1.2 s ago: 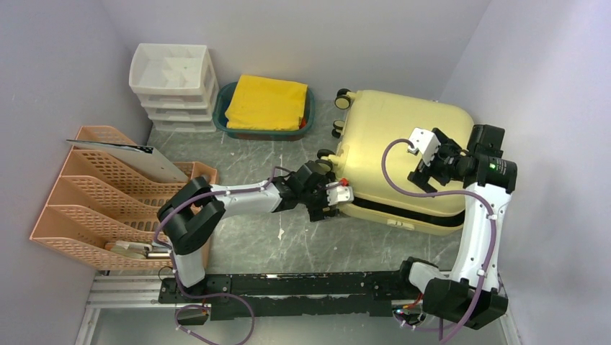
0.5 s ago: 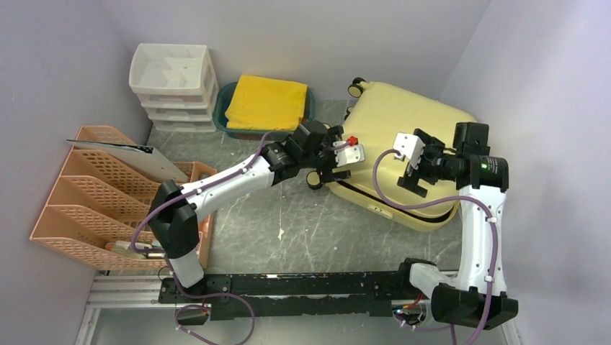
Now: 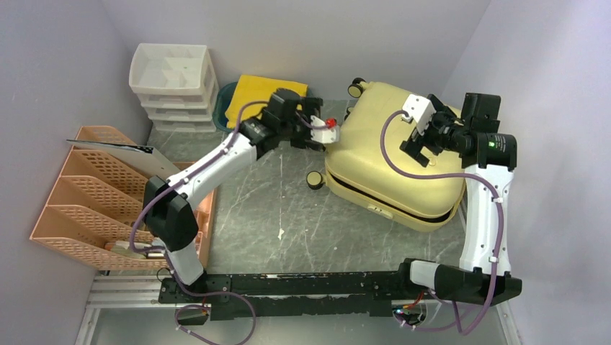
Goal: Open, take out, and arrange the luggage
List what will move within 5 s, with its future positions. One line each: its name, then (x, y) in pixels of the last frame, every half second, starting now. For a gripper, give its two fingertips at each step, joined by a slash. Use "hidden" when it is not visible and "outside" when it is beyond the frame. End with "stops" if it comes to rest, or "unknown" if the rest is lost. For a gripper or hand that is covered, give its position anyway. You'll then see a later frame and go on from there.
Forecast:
yellow hard-shell suitcase: (398, 155) (398, 155) (398, 155) (398, 155) (395, 154) (390, 150) (392, 145) (399, 138) (402, 132) (399, 116) (388, 104)
robot's left gripper: (314, 105)/(313, 134) (328, 126)/(315, 151) (336, 134)/(322, 158) (333, 140)/(324, 158) (330, 140)/(324, 159) (322, 151)/(320, 171) (329, 145)/(331, 165) (342, 97)/(348, 119) (341, 68)/(350, 89) (318, 52)/(334, 76) (290, 78)/(307, 102)
robot's right gripper: (405, 149)/(422, 120) (408, 150)/(428, 122) (455, 154)/(489, 134) (468, 189)/(502, 176) (465, 179)/(497, 171) (454, 143)/(482, 137) (453, 109)/(488, 90) (391, 169)/(399, 141) (393, 145)/(404, 125) (386, 100)/(403, 83) (369, 50)/(387, 35)

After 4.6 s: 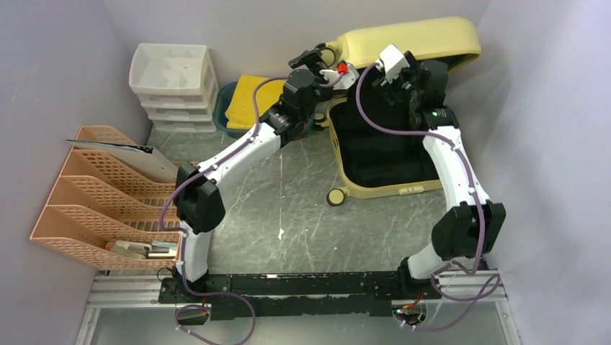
yellow hard-shell suitcase: (397, 110) (385, 102) (384, 100) (384, 99) (384, 99) (384, 99) (386, 101) (392, 106) stops
robot's left gripper: (307, 52)/(325, 75) (292, 98)/(307, 122) (323, 143)/(327, 171) (382, 163)/(380, 192) (377, 193)/(371, 217) (375, 188)/(371, 215) (371, 194)/(370, 207) (363, 210)/(362, 215) (360, 198)/(355, 225) (301, 139)/(312, 168) (226, 159)/(250, 178)
robot's right gripper: (384, 84)/(402, 68) (366, 44)/(385, 28) (373, 45)/(395, 31) (401, 48)/(424, 38) (395, 52)/(418, 41) (394, 48)/(418, 37) (394, 48)/(418, 37) (396, 50)/(421, 39) (389, 73)/(417, 57) (372, 134)/(397, 116) (367, 179)/(387, 155)

